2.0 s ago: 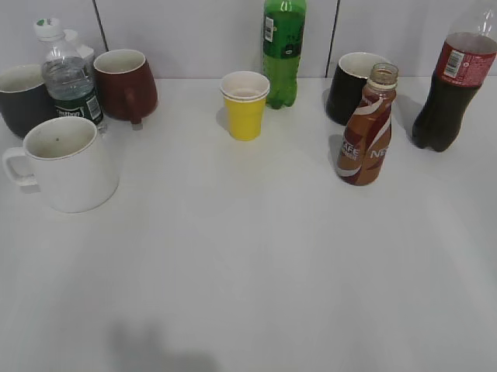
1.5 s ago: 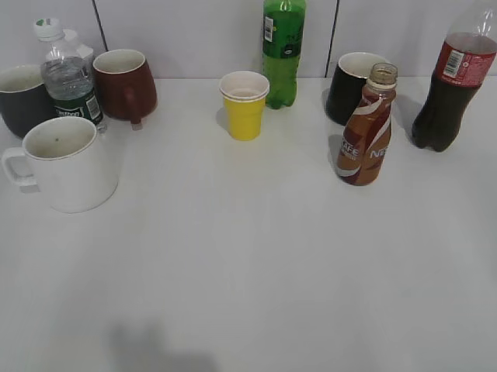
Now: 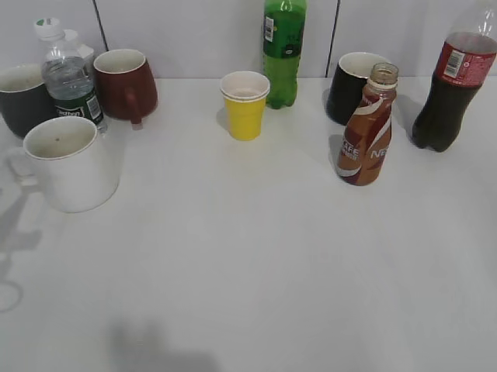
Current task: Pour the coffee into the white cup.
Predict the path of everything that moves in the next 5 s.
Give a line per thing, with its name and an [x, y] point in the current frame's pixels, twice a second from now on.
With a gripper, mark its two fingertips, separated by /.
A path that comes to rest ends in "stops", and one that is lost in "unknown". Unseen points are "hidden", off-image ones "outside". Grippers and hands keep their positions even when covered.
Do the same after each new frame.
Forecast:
white mug: [68, 164] [68, 164] [68, 164] [68, 164] [68, 163] [76, 157] [104, 152] [134, 148] [179, 160] [179, 159] [178, 154]
robot's left gripper: outside outside/[2, 166] outside/[9, 166] outside/[16, 168] outside/[25, 163] [29, 139]/[37, 140] [62, 141]/[65, 141] [123, 114]/[125, 115] [176, 120]/[178, 122] [177, 121]/[179, 123] [177, 116]/[179, 118]

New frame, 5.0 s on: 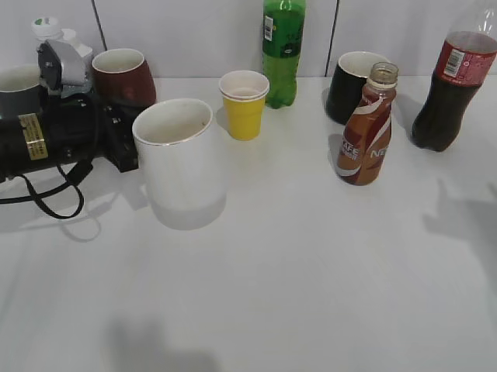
white mug: [178, 154] [178, 154] [179, 154] [179, 154] [182, 156] [244, 154] [302, 157] [345, 160] [347, 162] [347, 162] [347, 167]
brown Nescafe coffee bottle: [367, 129] [367, 129] [367, 129] [360, 130] [362, 129] [410, 38] [430, 16] [446, 3] [450, 9] stops
robot's left gripper: [177, 116]/[179, 118] [177, 116]/[179, 118] [177, 116]/[179, 118] [177, 116]/[179, 118] [182, 118]/[184, 120] [245, 106]/[246, 108] [308, 99]/[310, 101] [333, 112]/[335, 114] stops
robot's right gripper: outside [386, 176]/[425, 162] [356, 164]/[390, 148] [320, 156]/[344, 141] [323, 154]/[346, 138] [368, 68]/[400, 36] [399, 29]/outside [405, 23]/outside [409, 23]/outside stops

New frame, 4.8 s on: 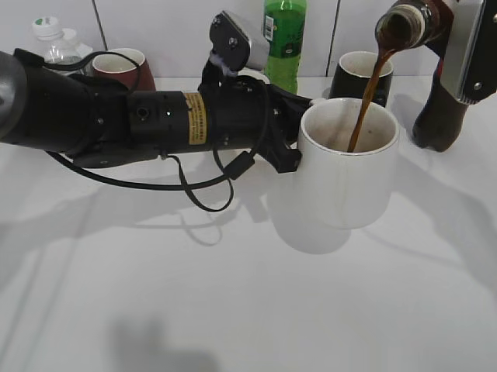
white mug: [347, 162] [346, 172] [344, 181] [343, 182] [346, 182] [348, 183] [347, 178] [343, 152] [276, 147] [193, 148] [128, 144]
brown Nescafe coffee bottle: [450, 9] [449, 8] [449, 8] [449, 8] [447, 8] [445, 8] [448, 7] [446, 1] [443, 0] [440, 0] [439, 0]
robot's left gripper: [332, 112]/[334, 114] [335, 119]/[336, 122] [337, 127]/[339, 129] [337, 127]/[339, 130] [341, 126]/[342, 129] [342, 126]/[344, 128] [342, 125]/[344, 128] [335, 106]/[337, 108] [265, 89]/[267, 90] [171, 107]/[173, 108] [96, 124]/[99, 125]
robot's right gripper: [410, 23]/outside [411, 22]/outside [412, 21]/outside [413, 21]/outside [414, 20]/outside [415, 19]/outside [415, 17]/outside [403, 17]/outside outside outside outside

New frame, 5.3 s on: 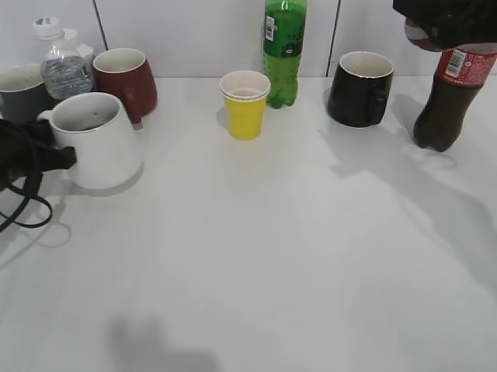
white mug: [96, 140] [79, 145] [81, 150] [82, 152] stops
brown Nescafe coffee bottle: [439, 0] [439, 0] [439, 0] [439, 0] [437, 3] [421, 27] [388, 73] [368, 101] [362, 118] stops
robot's left gripper: [55, 120]/[58, 120] [36, 124]/[39, 124] [41, 132]/[44, 132] [34, 139]/[48, 140] [16, 147]/[35, 148] outside/[13, 140] outside outside outside outside outside
robot's right gripper: outside outside outside outside outside [378, 52]/[413, 40] [341, 103]/[369, 89] [328, 137]/[353, 122] [324, 147]/[348, 132] [323, 152]/[353, 137] [343, 161]/[377, 143]

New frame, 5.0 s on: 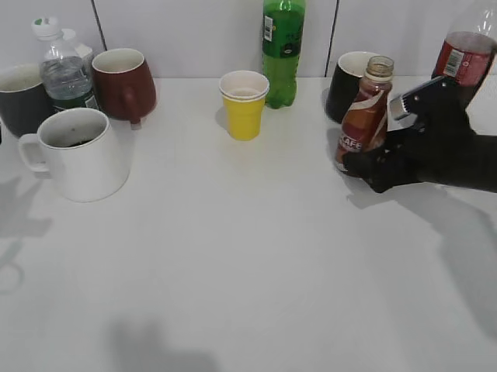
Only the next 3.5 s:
robot's right gripper: [343, 161]/[377, 143] [383, 161]/[424, 146] [440, 130]/[488, 125] outside outside outside stops

